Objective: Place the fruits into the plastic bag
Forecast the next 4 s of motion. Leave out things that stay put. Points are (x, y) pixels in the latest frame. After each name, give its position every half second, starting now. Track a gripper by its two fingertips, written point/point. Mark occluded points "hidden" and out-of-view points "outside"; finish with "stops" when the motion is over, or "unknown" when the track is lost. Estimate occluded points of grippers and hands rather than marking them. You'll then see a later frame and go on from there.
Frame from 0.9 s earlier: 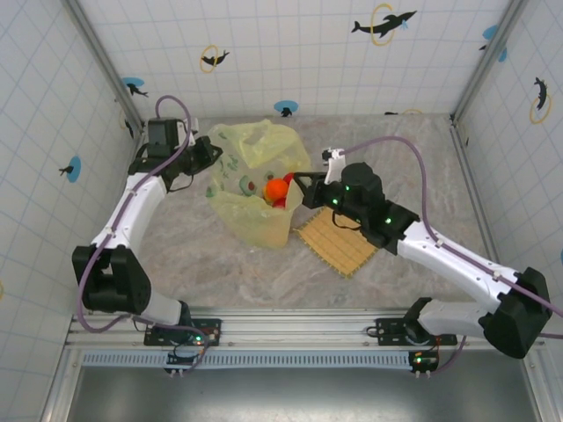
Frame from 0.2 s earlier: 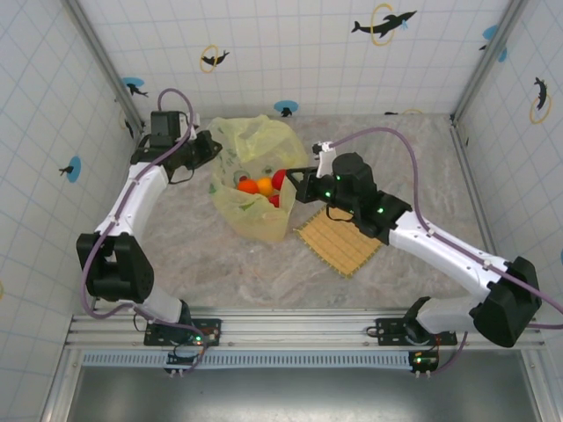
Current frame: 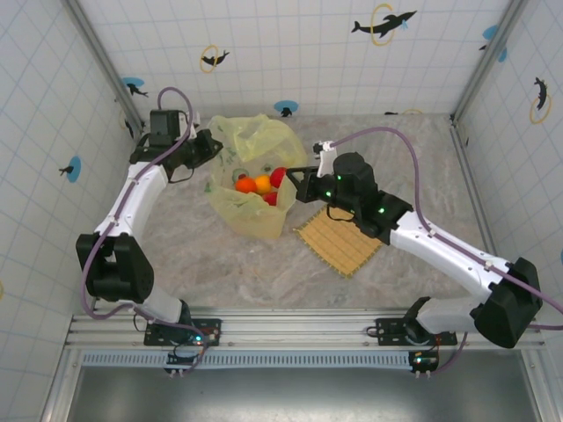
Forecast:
translucent yellow plastic bag: (257, 175) (267, 183) stops
red apple: (280, 178) (289, 188) stops
robot's left gripper: (222, 146)/(222, 146) (235, 158)/(235, 158) (222, 153)/(235, 146) (180, 168)/(208, 158) (158, 218)/(186, 203) (162, 230)/(192, 220) (163, 221)/(193, 214) stops
robot's right gripper: (288, 172)/(288, 172) (307, 174)/(307, 174) (309, 173)/(325, 174) (341, 156)/(373, 154) (382, 194)/(417, 197) (395, 224)/(427, 229) (392, 218)/(423, 223) stops

